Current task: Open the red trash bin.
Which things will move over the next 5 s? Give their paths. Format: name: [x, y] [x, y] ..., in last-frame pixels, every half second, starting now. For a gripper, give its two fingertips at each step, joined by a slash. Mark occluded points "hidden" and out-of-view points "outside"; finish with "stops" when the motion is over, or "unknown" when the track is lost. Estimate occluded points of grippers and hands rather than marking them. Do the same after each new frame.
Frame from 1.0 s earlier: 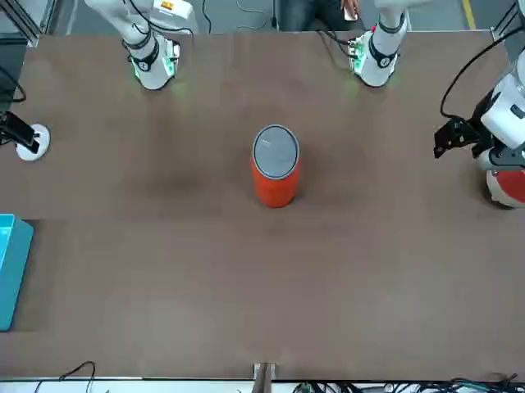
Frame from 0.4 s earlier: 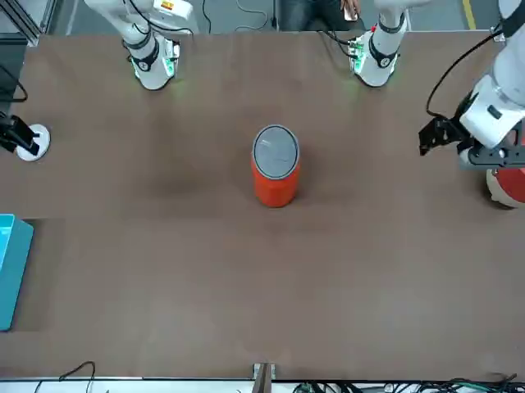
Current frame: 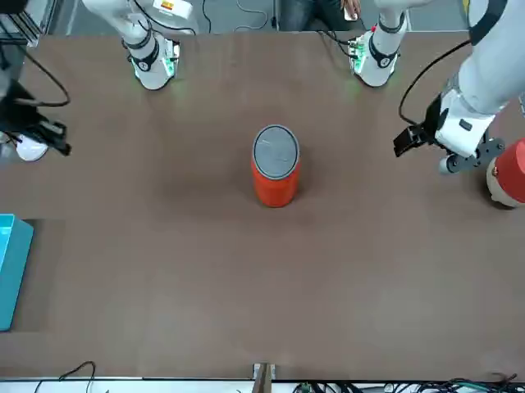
left gripper: [7, 160]/[2, 159] [131, 154]/[126, 154] [217, 151]/[212, 151] [246, 156]/[242, 156] [255, 158]/[251, 158] [259, 158]/[255, 158] [262, 157]/[258, 157] [266, 156]/[262, 156] [266, 158]/[262, 158] [260, 155]/[256, 155] [226, 160]/[221, 160]
right gripper: [440, 169]/[443, 173] [381, 151]/[385, 154] [345, 153]/[349, 155] [334, 159]/[338, 160] [330, 165]/[334, 166] [329, 167]/[333, 169] [329, 167]/[333, 169] [329, 167]/[333, 169] [329, 167]/[333, 169] [328, 167]/[333, 169] [348, 175]/[353, 177]

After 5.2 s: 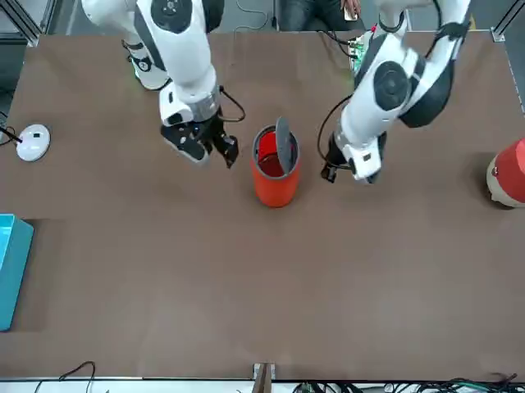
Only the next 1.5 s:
right gripper: [362, 181]/[367, 183] [396, 171]/[401, 174] [431, 161]/[435, 165] [466, 151]/[469, 156]

